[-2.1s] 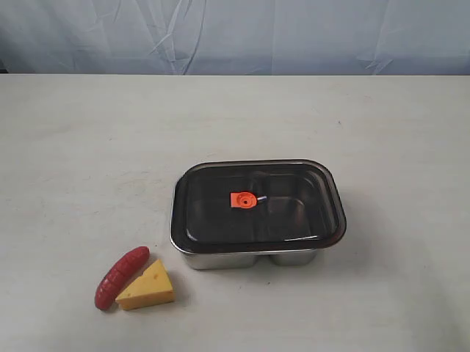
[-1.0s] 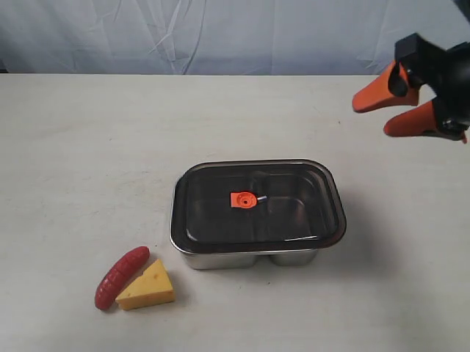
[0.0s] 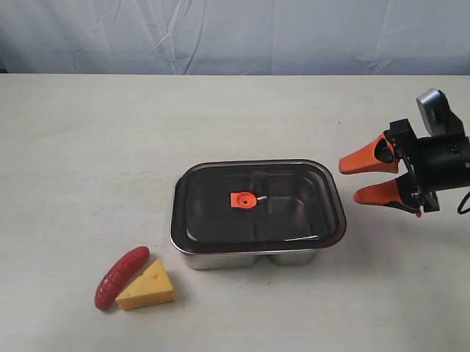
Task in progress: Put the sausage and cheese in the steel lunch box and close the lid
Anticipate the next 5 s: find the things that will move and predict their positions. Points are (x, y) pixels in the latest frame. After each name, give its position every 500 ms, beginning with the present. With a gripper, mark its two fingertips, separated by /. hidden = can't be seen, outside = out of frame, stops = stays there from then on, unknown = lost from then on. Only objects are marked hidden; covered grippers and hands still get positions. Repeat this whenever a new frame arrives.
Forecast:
smoky transparent lid with orange valve: (258, 206) (258, 206) (258, 206) (257, 205) (254, 204) (253, 203) (257, 191) (275, 114) (449, 89) (430, 136) (406, 182)
robot's right gripper: (339, 167)/(356, 196) (326, 176)/(345, 203) (309, 189)/(330, 213) (308, 194)/(330, 218) (318, 207)/(325, 215) (318, 202)/(325, 210) (320, 179)/(325, 185) (333, 109)/(338, 115) outside (462, 142)/outside (413, 209)/(420, 197)

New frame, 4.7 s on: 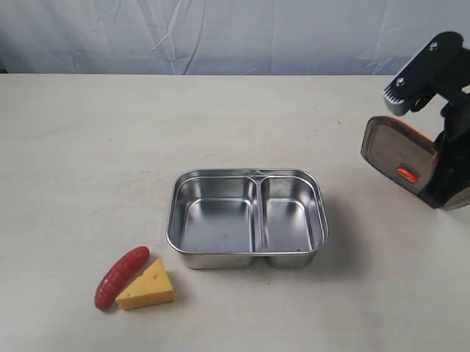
smoky transparent lid with orange valve: (417, 163) (398, 194) (388, 217) (387, 230) stops
robot's left gripper: outside outside outside outside outside outside outside outside (62, 202)/(63, 202) (88, 256)/(111, 264) (101, 261)/(124, 276)
robot's right gripper: (443, 165)/(451, 155) (412, 238)/(420, 225) (389, 259)/(398, 247) (395, 257)/(404, 244) (394, 262)/(408, 242) (387, 155)/(387, 155) (423, 154)/(423, 154) (426, 163)/(426, 163) (433, 175)/(433, 175) (430, 224)/(431, 224) (430, 223)/(431, 223)

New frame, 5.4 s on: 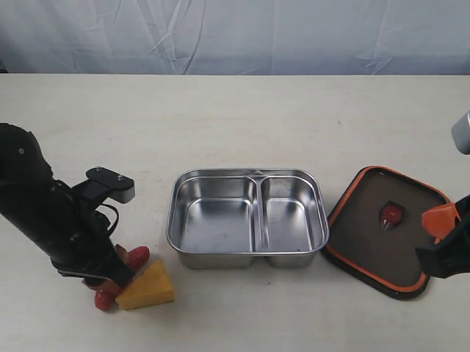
red sausage: (120, 277) (122, 276) (115, 225) (140, 216) (173, 220) (199, 223) stops
yellow cheese wedge: (148, 287) (148, 287) (148, 287) (148, 287) (148, 287) (148, 287) (148, 287) (149, 288) (141, 302) (178, 281) (255, 227)
robot's left gripper: (107, 276)/(130, 292) (113, 278)/(130, 288) (103, 232)/(122, 243) (173, 172)/(189, 182) (194, 185)/(214, 197) (171, 222)/(187, 244) (138, 257)/(150, 295) (141, 273)/(154, 310) (128, 306)/(136, 331) (137, 271)/(146, 298) (240, 201)/(253, 221)

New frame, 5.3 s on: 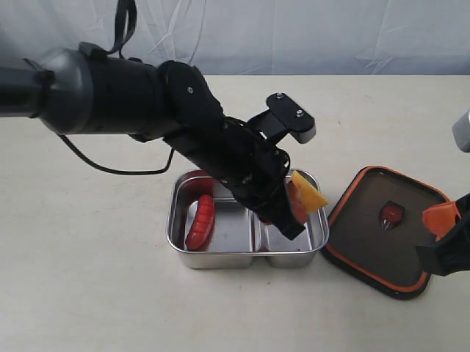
smoky transparent lid with orange valve: (389, 231) (389, 231) (389, 231) (389, 231) (389, 231) (388, 232) (392, 222) (400, 164) (360, 149) (333, 167) (318, 158)
yellow cheese wedge: (301, 195) (291, 227) stops
robot's left gripper: (289, 202)/(303, 222) (291, 195)/(313, 217) (270, 220)/(270, 221) (220, 184)/(221, 184) (194, 212)/(194, 212) (196, 210)/(197, 210) (205, 212)/(205, 213) (219, 165)/(243, 171) (252, 144)/(271, 141) (256, 156)/(275, 153) (257, 150)/(276, 149)
robot's right gripper: (431, 221)/(431, 221) (454, 207)/(454, 207) outside (469, 182)/(469, 182) (439, 232)/(465, 239) (422, 244)/(454, 253) (435, 244)/(445, 247) (448, 163)/(459, 165) (402, 156)/(412, 158) (380, 163)/(390, 164) (368, 159)/(377, 161)

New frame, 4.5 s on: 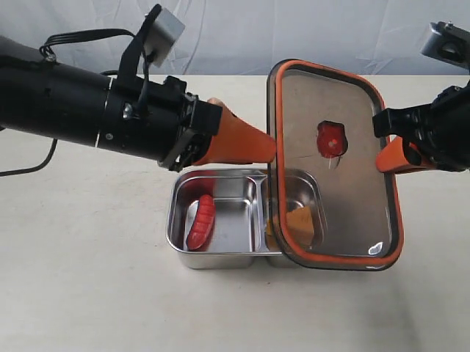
smoky transparent lid with orange valve: (333, 167) (318, 158) (303, 147) (299, 140) (260, 124) (261, 127) (278, 140) (219, 129) (193, 129) (200, 167) (214, 189)
robot's left gripper: (256, 156)/(275, 153) (257, 150)/(276, 149) (261, 151)/(272, 151) (259, 149)/(266, 150) (231, 142)/(239, 145) (224, 132)/(229, 144) (255, 115)/(252, 130) (157, 84)/(158, 98) (180, 135)/(182, 147) (192, 166)/(193, 177) (209, 187)/(208, 198)
robot's right gripper: (380, 163)/(390, 164) (368, 159)/(377, 161) (349, 149)/(357, 151) (347, 150)/(358, 153) (380, 126)/(411, 131) (463, 101)/outside outside outside stops

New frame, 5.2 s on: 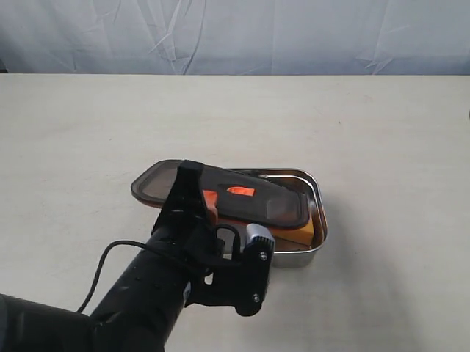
smoky transparent lid with orange valve: (220, 194) (227, 204) (229, 209) (229, 211) (228, 213) (229, 216) stops
yellow cheese wedge: (292, 226) (290, 226) (289, 226) (289, 226) (289, 227) (289, 233) (289, 238) stops
robot's left gripper: (212, 192)/(211, 203) (222, 218)/(220, 229) (224, 221)/(221, 232) (227, 219)/(221, 244) (229, 212)/(222, 247) (218, 204)/(212, 244) (214, 201)/(207, 243) (208, 199)/(202, 243) (195, 203)/(188, 247) (186, 194)/(182, 239) (171, 191)/(169, 238)

